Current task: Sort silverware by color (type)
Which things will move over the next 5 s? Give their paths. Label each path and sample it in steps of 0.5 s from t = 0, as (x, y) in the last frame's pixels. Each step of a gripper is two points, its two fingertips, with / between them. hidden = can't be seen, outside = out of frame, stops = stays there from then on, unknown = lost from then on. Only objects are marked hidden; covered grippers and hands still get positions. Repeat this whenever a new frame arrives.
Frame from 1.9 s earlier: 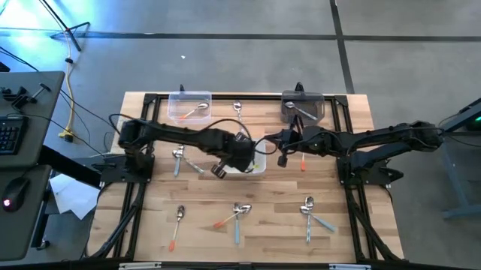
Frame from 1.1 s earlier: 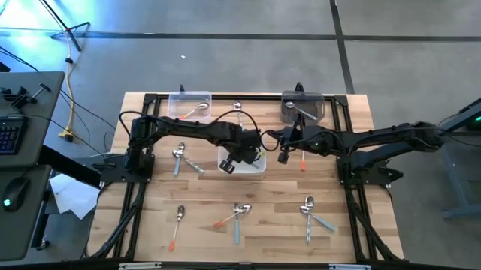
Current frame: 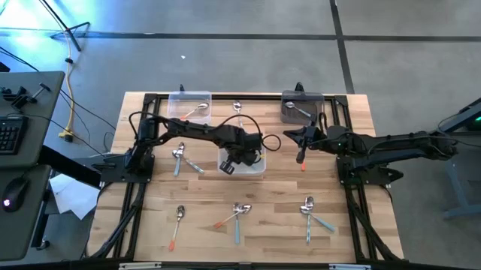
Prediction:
gray-handled spoon: (188, 161) (188, 161) (188, 161) hidden (188, 161) (188, 161) (188, 161) (188, 161) (188, 160) (191, 157) (204, 145)
robot's left gripper: (240, 158)/(240, 158) (239, 157)/(239, 159) (239, 152)/(236, 158) (237, 164)/(236, 164) (206, 169)/(206, 169) (195, 167)/(197, 169) (195, 162)/(196, 170) (195, 160)/(193, 167) (191, 165)/(190, 168) (195, 161)/(195, 161) (214, 138)/(214, 139)

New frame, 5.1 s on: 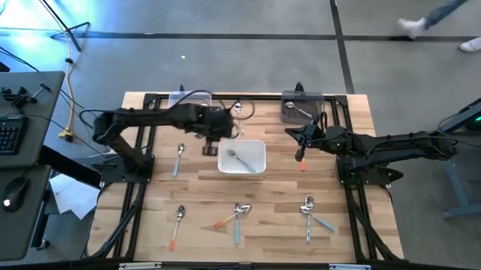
gray-handled spoon: (210, 140) (247, 125) hidden hidden (276, 146) stops
robot's left gripper: (220, 133)/(220, 134) (255, 124)/(255, 124) (275, 138)/(275, 139) (279, 146)/(279, 146) (280, 148)/(280, 148) (281, 146)/(279, 149) (290, 138)/(290, 140) (302, 143)/(302, 143) (296, 145)/(296, 145) (259, 153)/(259, 153) (228, 154)/(228, 154)
robot's right gripper: (285, 130)/(285, 130) (288, 127)/(288, 127) (299, 122)/(299, 122) (301, 121)/(301, 121) (301, 121)/(301, 121) (301, 122)/(301, 122) (303, 125)/(303, 125) (302, 132)/(302, 132) (299, 135)/(299, 135) (290, 137)/(290, 137) (283, 139)/(286, 135)

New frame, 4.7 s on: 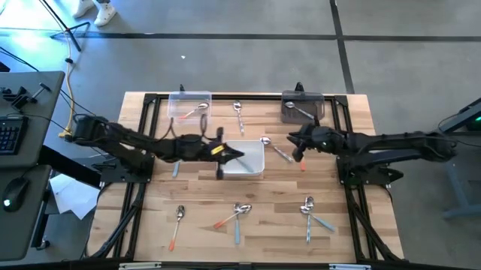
gray-handled spoon: (277, 149) (277, 149) (277, 149) (276, 149) (279, 144) (293, 124) (299, 109) stops
robot's left gripper: (244, 154)/(244, 154) (221, 153)/(221, 153) (216, 151)/(216, 151) (216, 151)/(216, 151) (216, 151)/(216, 151) (216, 151)/(216, 151) (216, 151)/(216, 151) (216, 151)/(216, 151) (216, 153)/(216, 153) (219, 170)/(219, 170) (207, 162)/(207, 162)
robot's right gripper: (287, 137)/(288, 134) (280, 141)/(283, 137) (270, 145)/(273, 141) (268, 146)/(272, 142) (270, 144)/(271, 144) (292, 118)/(293, 118) (295, 105)/(295, 105) (293, 106)/(293, 106) (297, 102)/(299, 99) (285, 123)/(286, 122) (272, 131)/(272, 131)

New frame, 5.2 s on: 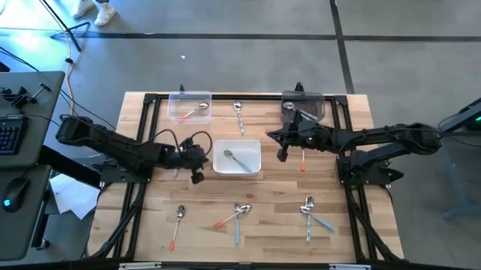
orange-handled spoon: (232, 216) (232, 216) (232, 216) (232, 216) (232, 216) (232, 216) (232, 216) (232, 216) (232, 215) (221, 182) (208, 141)
robot's left gripper: (208, 160)/(208, 160) (213, 153)/(213, 153) (212, 151)/(212, 151) (201, 147)/(201, 147) (210, 168)/(210, 169) (219, 196)/(220, 197) (224, 207)/(226, 213) (230, 212)/(232, 219) (227, 213)/(228, 217) (224, 208)/(224, 208) (206, 150)/(206, 150)
robot's right gripper: (267, 134)/(267, 134) (269, 129)/(269, 129) (270, 125)/(270, 125) (272, 122)/(272, 122) (273, 120)/(273, 120) (275, 101)/(275, 101) (273, 106)/(273, 106) (277, 114)/(277, 114) (277, 112)/(277, 112) (277, 111)/(277, 111) (276, 107)/(276, 107)

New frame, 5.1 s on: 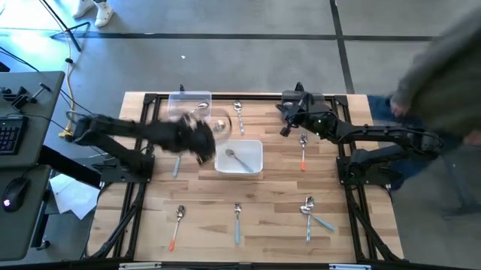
orange-handled spoon: (205, 133) hidden hidden (188, 105) (188, 106) (188, 106) (188, 107) (190, 109) stops
robot's left gripper: (202, 135)/(202, 135) (184, 107)/(184, 108) (189, 102)/(189, 102) (187, 106)/(187, 106) (189, 107)/(189, 107) (190, 106)/(190, 106) (190, 106)/(190, 106) (188, 108)/(188, 108) (188, 107)/(188, 108) (199, 99)/(199, 99) (210, 118)/(210, 118)
robot's right gripper: (276, 105)/(276, 105) (275, 93)/(275, 93) (275, 98)/(275, 98) (275, 99)/(275, 99) (275, 102)/(275, 102) (276, 102)/(276, 102) (276, 101)/(276, 101) (277, 103)/(277, 103) (277, 103)/(277, 103) (274, 108)/(274, 108) (288, 155)/(288, 155)

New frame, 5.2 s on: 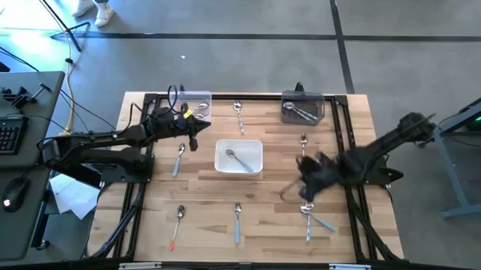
blue-handled spoon: (318, 219) (318, 219) (318, 219) (308, 207) (298, 196) (280, 181) (255, 163) (241, 154) stops
robot's left gripper: (211, 124)/(211, 124) (214, 131)/(214, 131) (216, 140)/(216, 140) (217, 148)/(217, 148) (216, 149)/(216, 149) (211, 138)/(211, 138) (208, 131)/(208, 131) (208, 131)/(208, 131) (208, 132)/(208, 132) (208, 134)/(208, 134) (208, 143)/(208, 143)
robot's right gripper: (300, 179)/(300, 179) (317, 221)/(321, 215) (317, 221)/(320, 216) (319, 221)/(319, 221) (313, 213)/(314, 213) (258, 165)/(259, 164) (238, 153)/(238, 152) (242, 157)/(243, 156) (242, 158)/(243, 153) (244, 152)/(244, 151) (265, 133)/(265, 133)

